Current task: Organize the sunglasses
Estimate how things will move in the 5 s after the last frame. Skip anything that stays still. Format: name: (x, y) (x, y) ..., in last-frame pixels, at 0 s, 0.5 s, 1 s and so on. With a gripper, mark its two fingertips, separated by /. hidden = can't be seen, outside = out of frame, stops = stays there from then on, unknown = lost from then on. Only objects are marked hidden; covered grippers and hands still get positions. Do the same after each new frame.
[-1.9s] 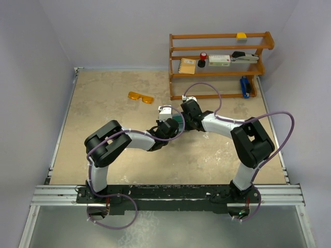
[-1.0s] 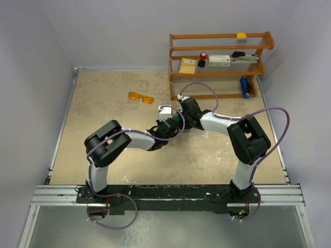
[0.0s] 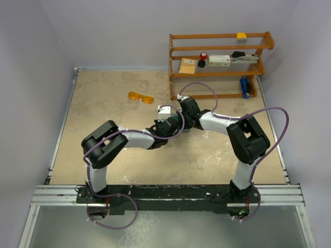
robot's left gripper: (164, 128)/(165, 128) (160, 129)/(161, 129) (159, 128)/(160, 128) (164, 128)/(164, 128) (166, 127)/(166, 127) (162, 129)/(162, 129) (159, 124)/(159, 124) (167, 126)/(167, 126) (169, 125)/(170, 125) (168, 127)/(168, 127) (161, 128)/(161, 128)

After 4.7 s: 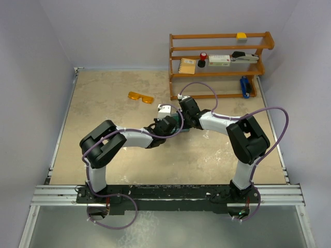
robot's left gripper: (164, 127)/(165, 127) (160, 128)/(161, 128) (158, 122)/(158, 122) (154, 119)/(155, 119) (158, 107)/(158, 107) (159, 107)/(159, 108) (158, 111)/(158, 111) (157, 116)/(158, 117) (161, 120)/(162, 120) (158, 119)/(158, 119) (144, 109)/(147, 109)
robot's right gripper: (181, 126)/(181, 126) (181, 126)/(181, 126) (182, 125)/(183, 124) (185, 121)/(185, 121) (189, 135)/(189, 135) (187, 135)/(187, 135) (182, 129)/(182, 129) (182, 125)/(182, 125) (180, 123)/(180, 123) (182, 121)/(182, 121) (188, 122)/(188, 122)

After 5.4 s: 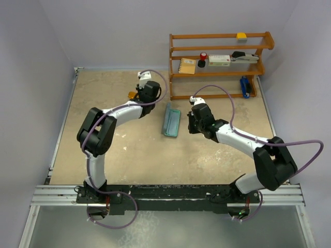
orange sunglasses: (141, 97) (141, 97) hidden (141, 97) hidden hidden (142, 101) (143, 104) (145, 107) (145, 107) hidden
robot's left gripper: (143, 95)/(147, 95) (142, 96)/(146, 94) (139, 95)/(142, 94) (139, 96)/(142, 95) (140, 95)/(141, 95) (138, 99)/(138, 99) (140, 95)/(140, 95) (140, 98)/(141, 98) (142, 102)/(143, 102) (143, 105)/(143, 105) (143, 105)/(144, 104)
robot's right gripper: (189, 127)/(189, 127) (188, 126)/(188, 126) (188, 127)/(188, 127) (188, 127)/(188, 127) (187, 128)/(188, 128) (187, 128)/(187, 128) (190, 130)/(190, 130) (192, 132)/(192, 132) stops

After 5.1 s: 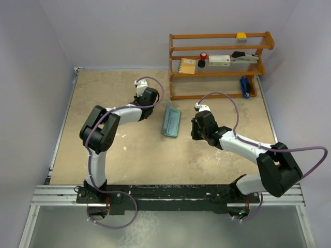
orange sunglasses: hidden hidden hidden hidden hidden hidden (158, 107) (167, 114) hidden hidden hidden
robot's left gripper: (143, 104)/(145, 104) (142, 103)/(145, 102) (140, 104)/(144, 103) (141, 104)/(143, 104) (141, 104)/(143, 104) (143, 99)/(145, 99) (154, 103)/(156, 103) (171, 114)/(173, 114) (175, 120)/(177, 120) (175, 121)/(177, 121) (171, 119)/(173, 119)
robot's right gripper: (192, 133)/(192, 133) (192, 134)/(192, 134) (192, 134)/(192, 134) (192, 134)/(192, 134) (192, 134)/(192, 134) (193, 135)/(193, 135) (197, 139)/(198, 139) stops

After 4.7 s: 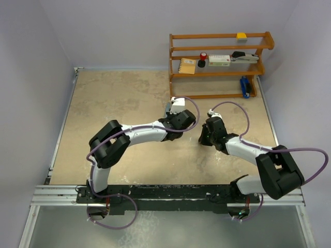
robot's left gripper: (173, 121)/(175, 121) (172, 119)/(173, 120) (172, 123)/(174, 123) (172, 122)/(174, 123) (172, 122)/(173, 123) (171, 122)/(174, 123) (170, 123)/(173, 124) (171, 121)/(175, 122) (172, 113)/(176, 113) (154, 114)/(156, 114) (156, 121)/(157, 121)
robot's right gripper: (199, 140)/(200, 140) (199, 139)/(200, 139) (199, 139)/(200, 139) (199, 139)/(200, 139) (199, 139)/(200, 139) (199, 139)/(200, 139) (199, 139)/(200, 139) (199, 139)/(200, 139) (198, 139)/(198, 139) (194, 134)/(194, 134) (180, 129)/(180, 129)

